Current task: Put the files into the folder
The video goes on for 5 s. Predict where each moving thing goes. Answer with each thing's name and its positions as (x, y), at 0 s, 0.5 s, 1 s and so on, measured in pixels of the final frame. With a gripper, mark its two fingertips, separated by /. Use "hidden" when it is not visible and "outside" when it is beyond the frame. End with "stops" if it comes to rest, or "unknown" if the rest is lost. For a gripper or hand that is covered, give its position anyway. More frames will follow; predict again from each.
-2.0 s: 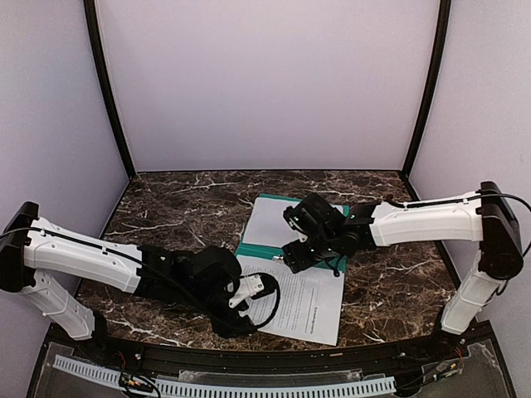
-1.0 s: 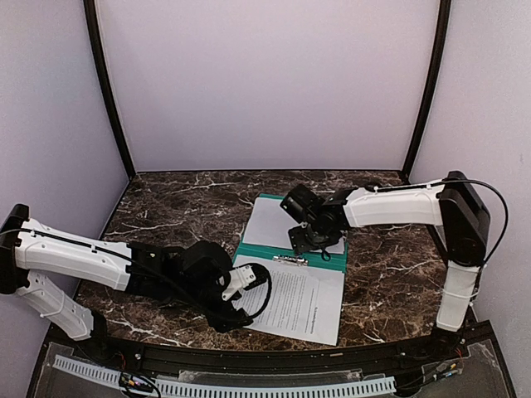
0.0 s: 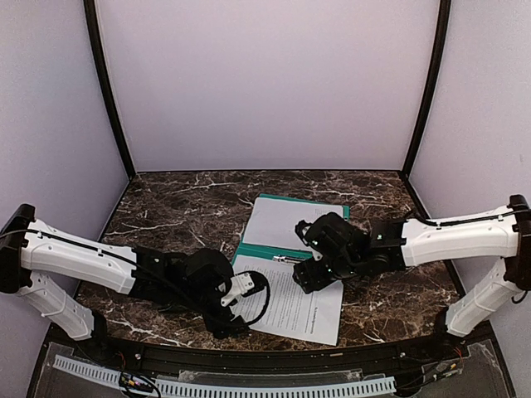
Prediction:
robot's left gripper: (236, 304)/(248, 330) (201, 277)/(224, 296) (196, 271)/(220, 288) (196, 274)/(220, 291) (197, 272)/(225, 291) (235, 283)/(258, 300) (258, 290)/(277, 305) stops
robot's right gripper: (294, 278)/(320, 265) (270, 341)/(290, 314) (277, 335)/(297, 309) (279, 328)/(299, 302) (275, 325)/(298, 297) (297, 251)/(326, 244) (302, 251)/(327, 253) (298, 253)/(321, 257) (296, 253)/(318, 258) (296, 250)/(318, 255) (294, 246)/(315, 252)

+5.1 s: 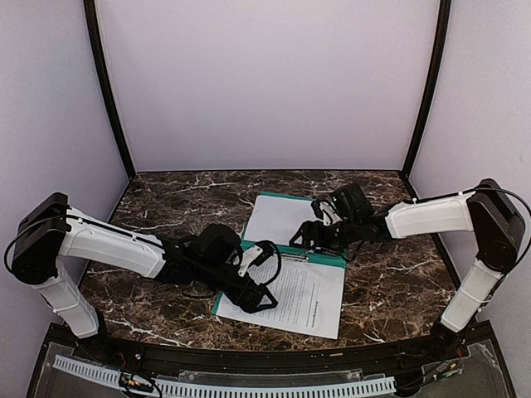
green clip folder: (288, 265) (288, 265) (288, 265) (288, 265) (288, 265) (288, 265) (288, 265) (280, 270) stops
printed sheet with bold heading: (285, 294) (285, 294) (285, 294) (285, 294) (285, 294) (285, 294) (284, 295) (266, 301) stops
robot's left gripper: (257, 289)/(276, 305) (250, 285)/(271, 301) (258, 246)/(279, 258) (280, 232)/(296, 241) (289, 236)/(299, 242) (289, 236)/(295, 239) (289, 240)/(290, 241) (278, 248)/(278, 249) (274, 252)/(275, 252) (273, 253)/(274, 253) (271, 256)/(271, 256)
robot's right gripper: (290, 244)/(311, 250) (282, 242)/(303, 247) (293, 252)/(313, 254) (302, 265)/(321, 266) (302, 267)/(320, 269) (303, 269)/(320, 270) (303, 268)/(320, 269) (297, 259)/(314, 252) (281, 273)/(295, 262) stops

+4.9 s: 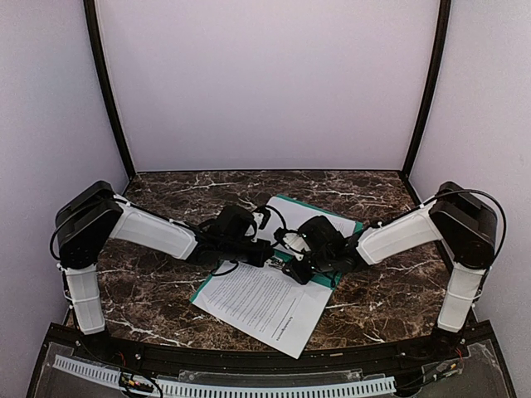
robot's left gripper: (272, 254)/(273, 254) (265, 259)/(265, 259) (261, 264)/(262, 264) (261, 265)/(261, 265) (263, 262)/(263, 262) (264, 260)/(265, 260) (263, 262)/(265, 262) (256, 255)/(267, 257) (225, 237)/(240, 238) (233, 233)/(246, 232) (240, 236)/(249, 234)
robot's right gripper: (284, 271)/(293, 263) (283, 273)/(291, 265) (281, 273)/(288, 266) (281, 273)/(287, 267) (281, 273)/(286, 267) (281, 273)/(286, 267) (281, 273)/(286, 267) (282, 273)/(291, 263) (294, 264)/(316, 250) (328, 264)/(354, 264) (321, 251)/(341, 259)

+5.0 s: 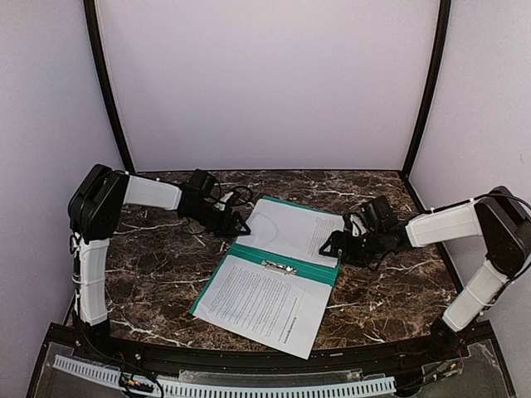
green clip folder: (276, 273) (284, 279) (286, 279) (285, 276) (283, 273) (246, 241) (260, 246) (276, 264) stops
printed sheet with bold heading: (266, 304) (282, 311) (289, 312) (289, 312) (289, 312) (268, 274) (268, 266) (274, 273) hidden hidden hidden
robot's left gripper: (240, 236)/(250, 233) (237, 249)/(244, 243) (238, 250)/(241, 239) (239, 245)/(242, 236) (240, 240)/(241, 239) (202, 216)/(202, 216) (208, 232)/(209, 232) (243, 264)/(251, 279) (241, 281)/(255, 313) (209, 254)/(235, 271) (222, 257)/(247, 262)
robot's right gripper: (320, 252)/(341, 260) (325, 240)/(343, 249) (324, 238)/(341, 246) (323, 239)/(338, 246) (321, 240)/(336, 245) (328, 236)/(346, 241) (329, 238)/(347, 243) (335, 243)/(356, 248) (341, 236)/(367, 240) (312, 264)/(338, 264) (293, 255)/(319, 257)

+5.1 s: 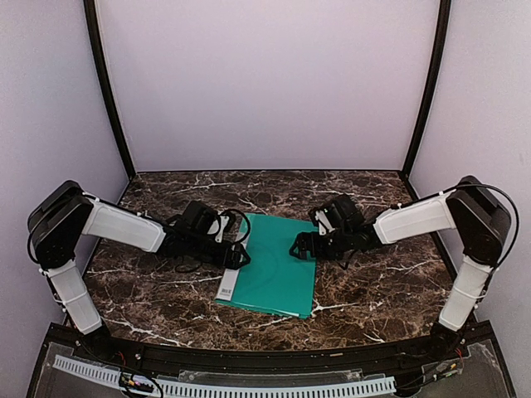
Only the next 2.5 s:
robot's left gripper: (227, 257)/(250, 261) (223, 261)/(245, 262) (160, 205)/(193, 207) (136, 201)/(169, 204) stops
robot's right gripper: (290, 253)/(316, 255) (298, 243)/(324, 242) (333, 196)/(363, 190) (350, 196)/(380, 186) stops

